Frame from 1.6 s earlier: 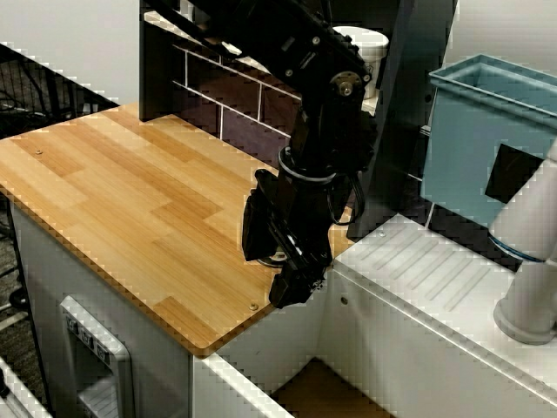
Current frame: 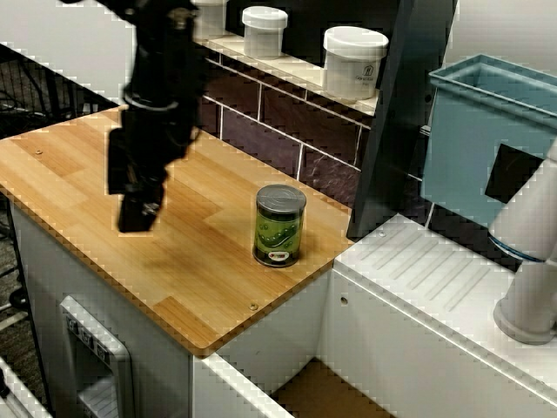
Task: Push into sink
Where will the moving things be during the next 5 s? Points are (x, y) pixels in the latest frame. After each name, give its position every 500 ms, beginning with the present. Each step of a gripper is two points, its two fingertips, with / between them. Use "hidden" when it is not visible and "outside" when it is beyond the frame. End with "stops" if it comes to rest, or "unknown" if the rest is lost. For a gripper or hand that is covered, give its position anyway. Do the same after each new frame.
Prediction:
green labeled can: (279, 226) (279, 226) (279, 226) (279, 226) (279, 226) (284, 229) (293, 236) (302, 252) (316, 305) (330, 358) (339, 389)
black robot gripper: (117, 192)/(132, 229) (86, 157)/(108, 190) (84, 113)/(111, 141) (125, 125)/(153, 152) (166, 137)/(196, 164) (195, 153)/(226, 181) (216, 173)/(246, 202) (238, 193)/(268, 224) (265, 218)/(295, 254) (291, 243)/(321, 284) (307, 258)/(337, 302)

